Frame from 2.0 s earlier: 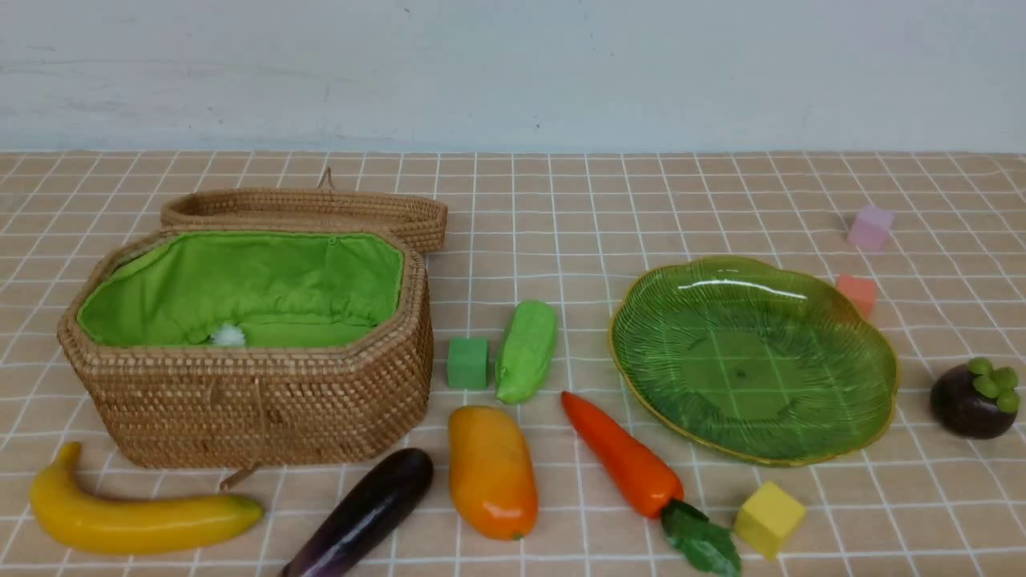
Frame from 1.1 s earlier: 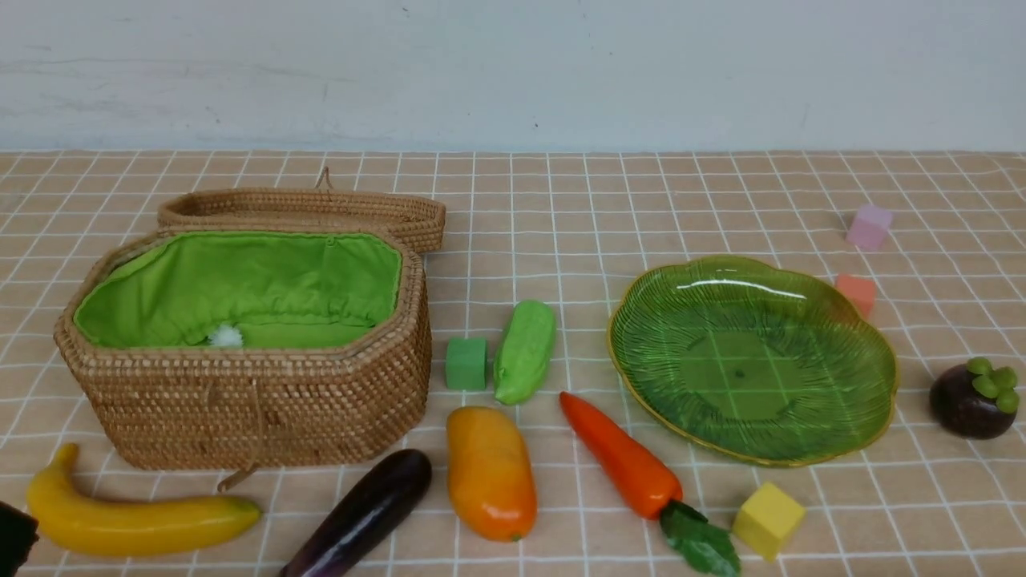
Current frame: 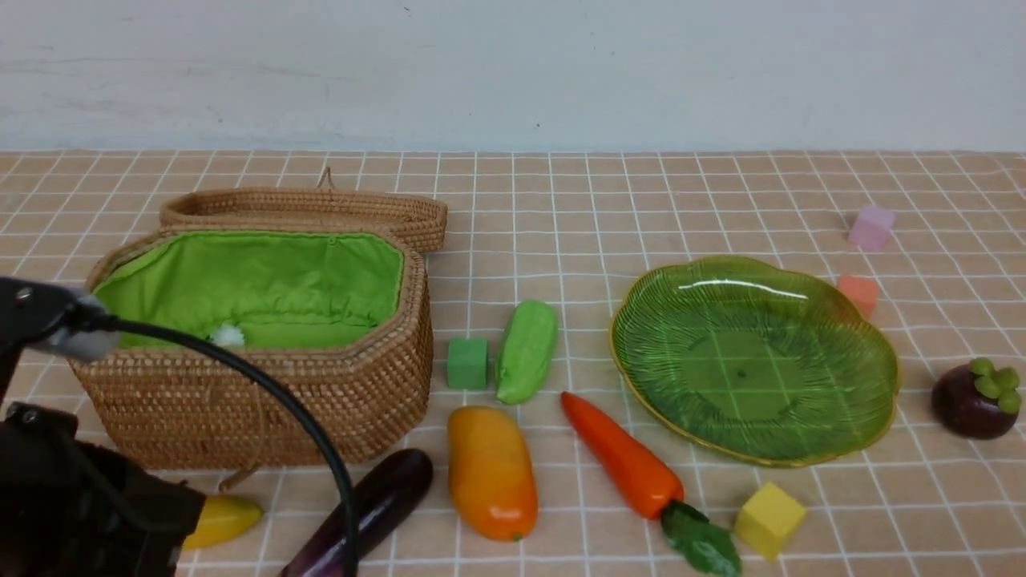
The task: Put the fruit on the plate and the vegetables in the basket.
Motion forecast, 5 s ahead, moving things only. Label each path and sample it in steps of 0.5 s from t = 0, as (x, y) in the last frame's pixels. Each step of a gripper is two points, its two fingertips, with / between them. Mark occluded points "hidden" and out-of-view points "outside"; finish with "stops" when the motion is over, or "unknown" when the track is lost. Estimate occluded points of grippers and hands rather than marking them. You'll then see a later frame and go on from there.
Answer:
yellow banana: (135, 516) (135, 516) (135, 516) (116, 538) (289, 481) (589, 373) (735, 350) (750, 374) stops
robot's left gripper: (189, 519)/(189, 519) (195, 511)/(195, 511) (140, 509)/(155, 564) (170, 532)/outside (155, 510)/(166, 554) (628, 347)/(646, 391) (801, 314)/(819, 349) (797, 321)/(840, 388) (512, 423)/(514, 425) (323, 517)/(376, 563) (335, 533)/(366, 563)

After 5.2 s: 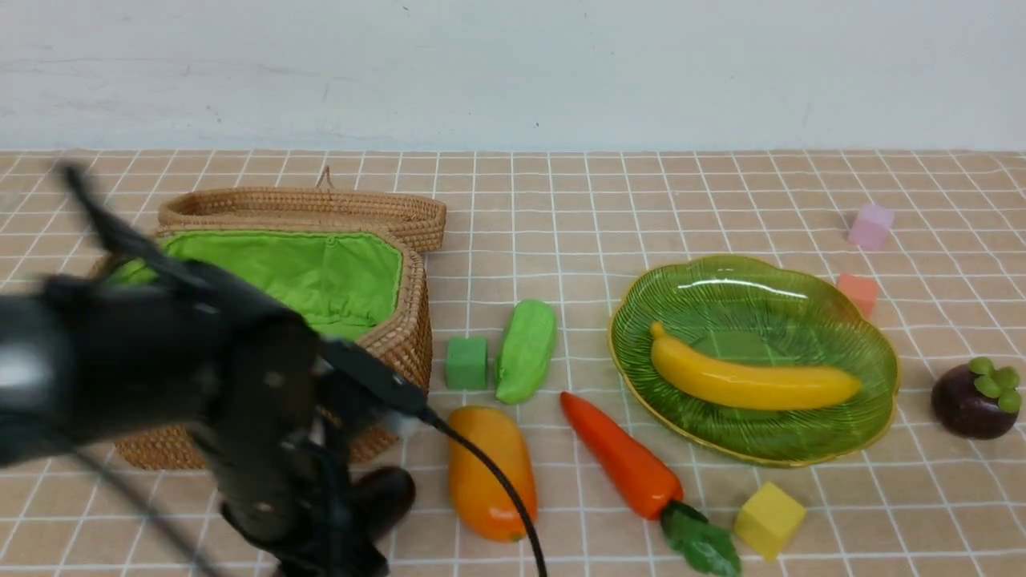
yellow banana: (750, 378) (750, 378) (750, 378) (750, 378) (750, 378) (750, 378) (750, 383) (749, 395) (749, 407) stops
purple eggplant: (341, 530) (260, 240) hidden hidden hidden hidden (281, 327) (281, 327) (281, 327) hidden hidden
orange mango: (491, 471) (491, 471) (491, 471) (491, 471) (491, 471) (487, 472) (529, 456) (640, 414) (751, 373) (798, 349) (795, 347)
robot's left gripper: (302, 545)/(335, 575) (196, 235)/(211, 288) (189, 236)/(208, 312) (331, 358)/(364, 370) (475, 479)/(556, 493) (450, 459)/(525, 476) (456, 491)/(532, 512) (740, 270)/(798, 325) (764, 301)/(820, 358) (615, 282)/(667, 312) (510, 319)/(564, 346)

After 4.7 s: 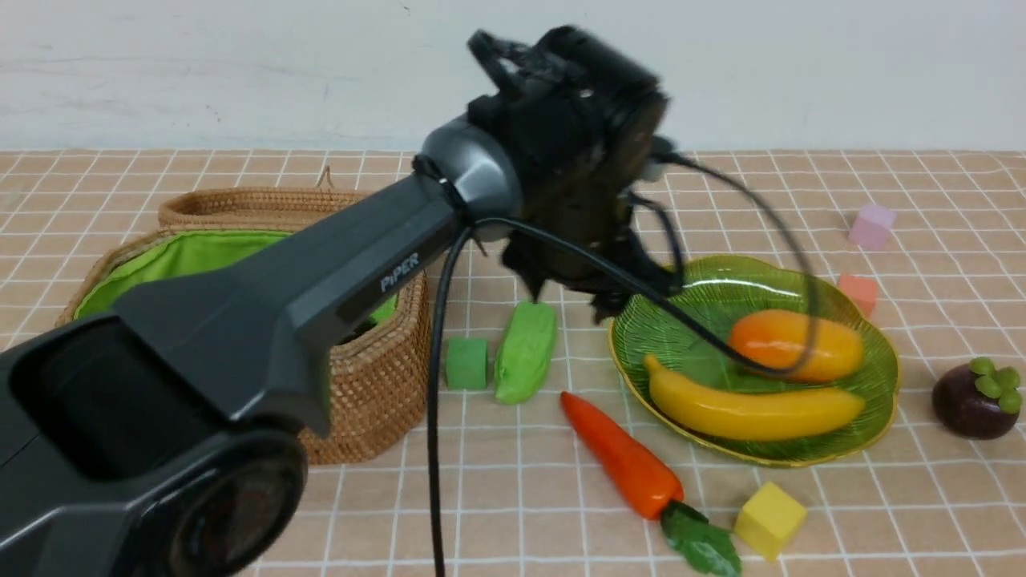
light green gourd: (526, 351) (526, 351) (513, 300) (298, 180) (234, 309) (239, 317) hidden hidden hidden hidden hidden
orange carrot with leaves: (648, 479) (648, 479) (648, 479) (648, 479) (648, 479) (648, 479) (648, 479) (648, 479) (646, 480) (555, 433) (333, 313)
robot's left gripper: (543, 289)/(599, 315) (515, 330)/(566, 358) (502, 282)/(545, 309) (304, 165)/(335, 221) (239, 221)/(264, 293) (433, 266)/(440, 275) (208, 462)/(208, 462) (74, 572)/(74, 572) (75, 572)/(75, 572) outside outside
robot's right gripper: outside outside outside outside outside outside (772, 504)/(807, 471) (644, 471)/(676, 453) (606, 483)/(650, 453) (573, 490)/(611, 464) (236, 241)/(264, 192)

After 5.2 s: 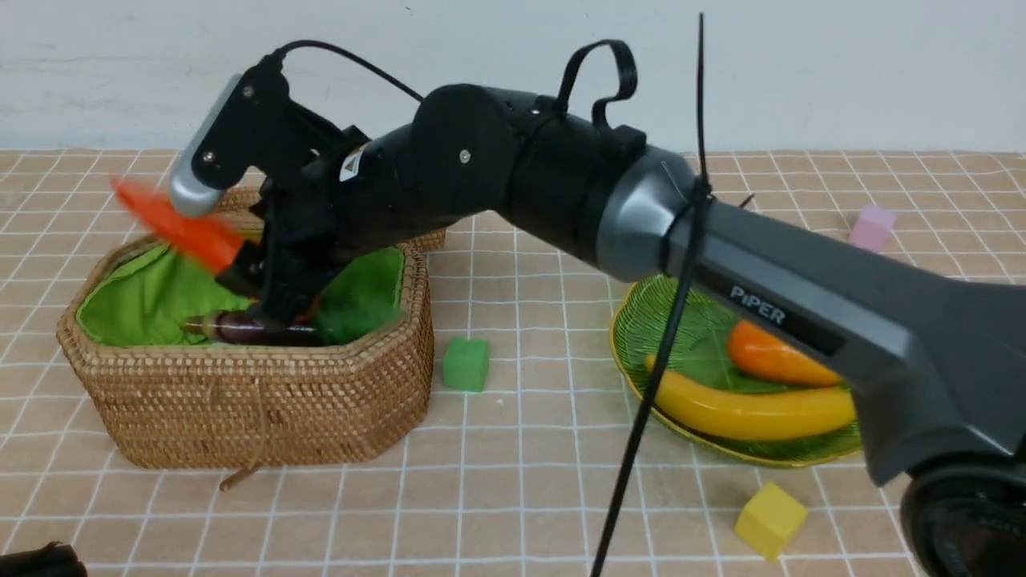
orange carrot with leaves: (244, 264) (261, 318) (265, 329) stops
purple mangosteen: hidden (976, 399) (976, 399) (980, 399) (923, 327) (756, 326) (678, 333) stops
robot's right gripper: (226, 285)/(260, 216) (577, 122)/(602, 88) (995, 348)/outside (936, 387)/(1021, 406) (909, 354)/(985, 371) (667, 318)/(732, 312) (793, 305)/(852, 293) outside outside outside outside

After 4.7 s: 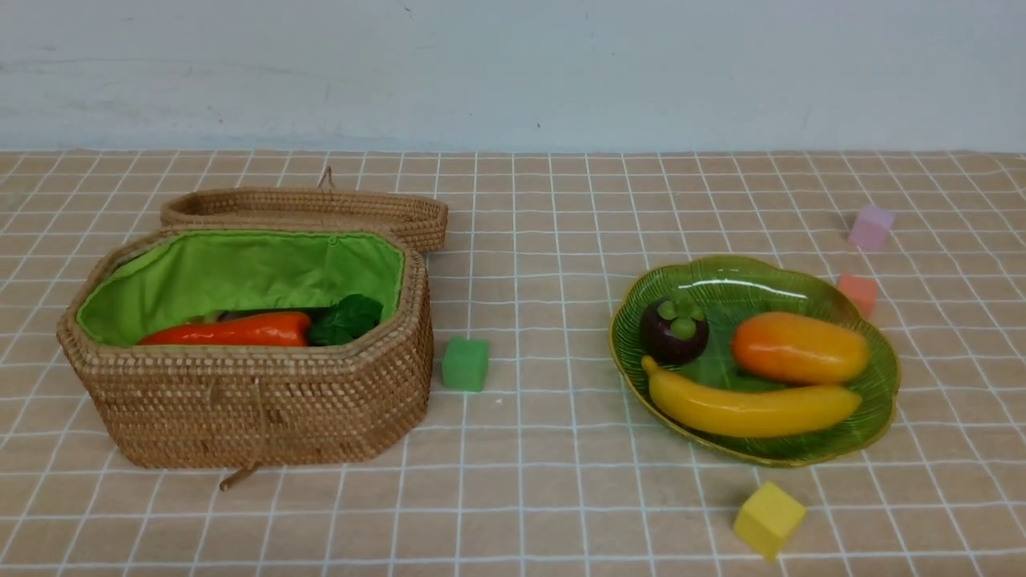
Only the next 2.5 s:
robot's left gripper: outside outside (63, 530)/(64, 530) outside stops

